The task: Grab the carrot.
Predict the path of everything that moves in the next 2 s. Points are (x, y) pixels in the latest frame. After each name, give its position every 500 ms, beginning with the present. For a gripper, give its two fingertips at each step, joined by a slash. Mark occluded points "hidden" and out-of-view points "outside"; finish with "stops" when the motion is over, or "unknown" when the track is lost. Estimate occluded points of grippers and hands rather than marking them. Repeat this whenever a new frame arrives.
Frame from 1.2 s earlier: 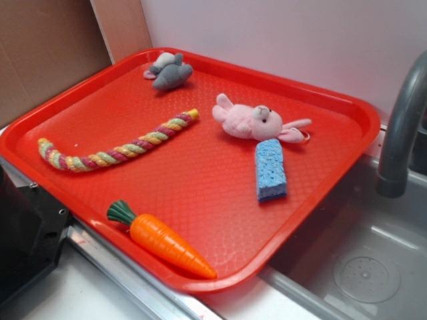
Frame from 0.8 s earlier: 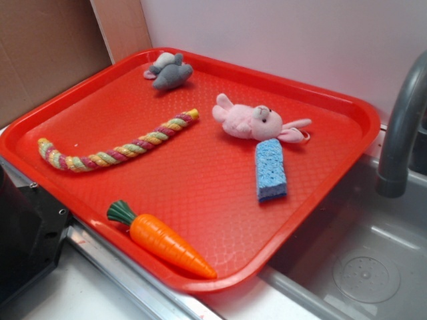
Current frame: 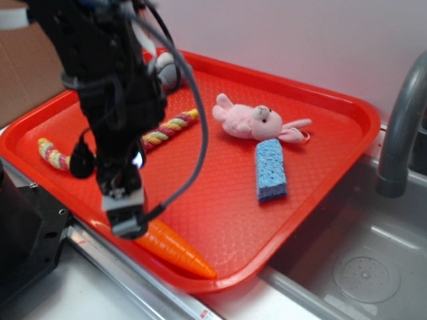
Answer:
orange toy carrot: (163, 241) (167, 235) (189, 202) (184, 189) (132, 125)
robot's right gripper: (136, 171)/(139, 220) (157, 208)/(146, 259) (182, 210)/(179, 255) (187, 205)/(189, 239) (134, 161)/(146, 186)

